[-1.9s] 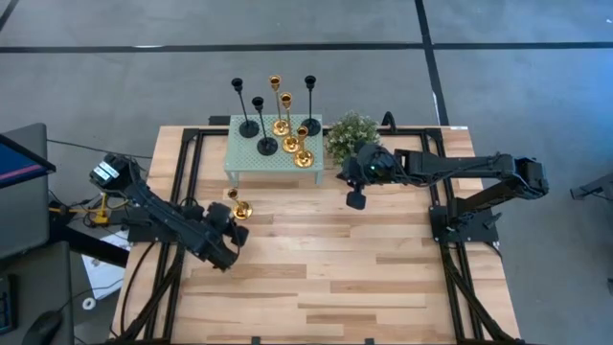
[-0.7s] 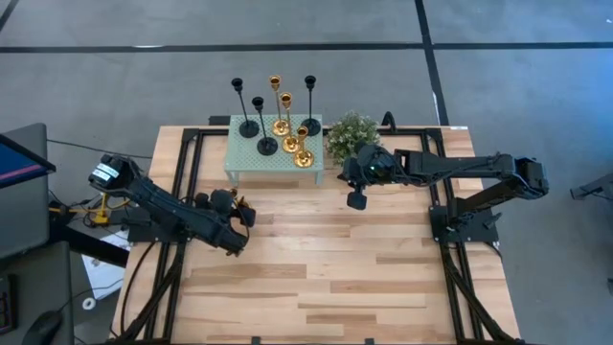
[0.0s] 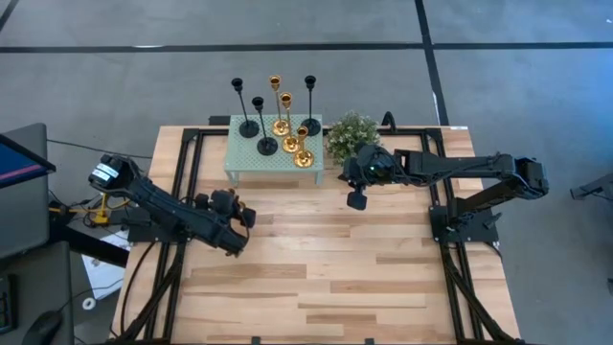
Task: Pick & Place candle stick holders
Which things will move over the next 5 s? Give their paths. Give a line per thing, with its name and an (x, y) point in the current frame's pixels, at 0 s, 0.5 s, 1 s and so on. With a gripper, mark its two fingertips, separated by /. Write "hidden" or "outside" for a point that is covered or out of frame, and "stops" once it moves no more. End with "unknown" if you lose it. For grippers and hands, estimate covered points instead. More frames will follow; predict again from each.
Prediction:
short gold candlestick holder: (239, 204) (246, 218) (245, 194) (244, 170) (243, 150) stops
robot's left gripper: (237, 197)/(238, 197) (247, 212)/(247, 212) (257, 212)/(257, 213) (246, 163)/(246, 164) (247, 143)/(247, 143) (248, 138)/(249, 139) (250, 139)/(250, 140) (250, 137)/(252, 139) (246, 135)/(248, 137) (244, 134)/(252, 141) (241, 132)/(254, 143)

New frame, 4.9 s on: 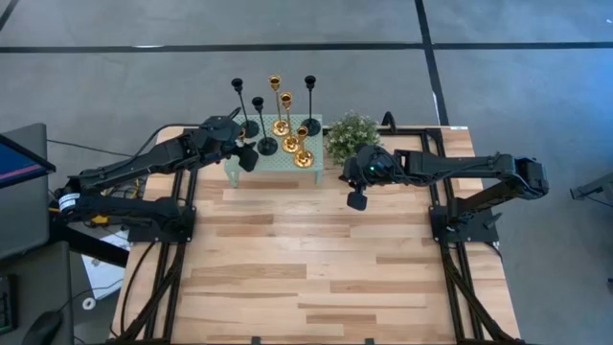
robot's left gripper: (241, 132)/(254, 142) (240, 131)/(256, 144) (241, 129)/(257, 142) (239, 132)/(255, 145) (241, 138)/(255, 153) (227, 139)/(242, 153) (224, 154)/(238, 168) (232, 175)/(243, 193) (236, 182)/(245, 201) stops

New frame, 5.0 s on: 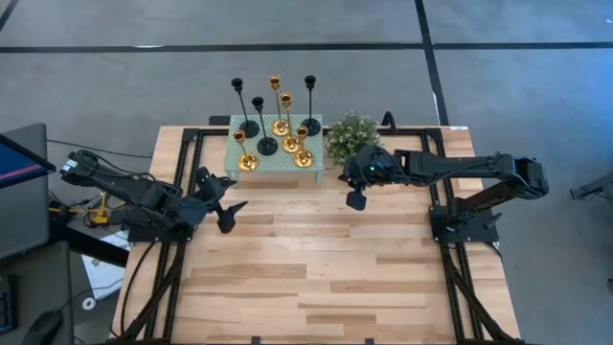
robot's left gripper: (237, 181)/(246, 201) (237, 181)/(247, 201) (238, 181)/(248, 200) (243, 188)/(249, 200) (246, 189)/(246, 189) (244, 174)/(244, 175) (251, 164)/(251, 164) (250, 156)/(250, 156) (251, 151)/(252, 151) (251, 155)/(252, 155) (259, 164)/(260, 164)

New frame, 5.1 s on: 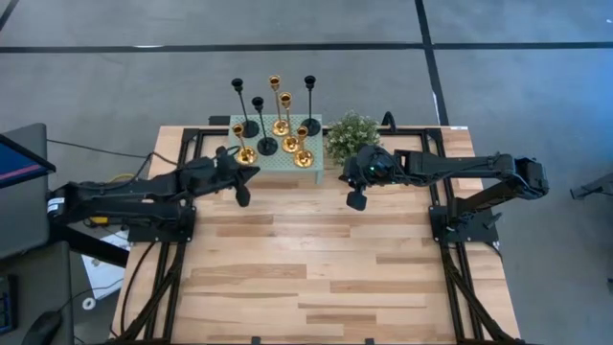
robot's left gripper: (259, 167)/(259, 167) (248, 174)/(248, 175) (242, 184)/(243, 184) (228, 182)/(228, 182) (233, 188)/(233, 188) (238, 191)/(239, 191) (238, 206)/(238, 206) (239, 202)/(239, 202) (245, 212)/(245, 213) stops
robot's right gripper: (339, 179)/(339, 179) (334, 178)/(334, 178) (337, 178)/(337, 178) (345, 176)/(345, 176) (345, 175)/(345, 175) (345, 175)/(345, 175) (344, 176)/(344, 176) (345, 178)/(345, 178) (345, 178)/(345, 178) (357, 180)/(357, 180) (376, 186)/(376, 186)

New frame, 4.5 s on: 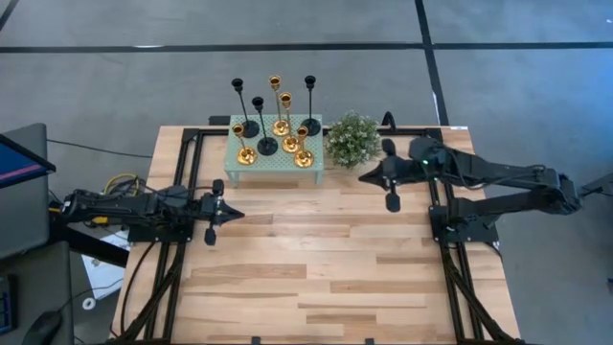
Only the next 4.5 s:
robot's right gripper: (357, 180)/(357, 180) (376, 186)/(376, 186) (383, 195)/(383, 195) (396, 195)/(396, 195) (388, 202)/(388, 202) (386, 208)/(386, 208) stops

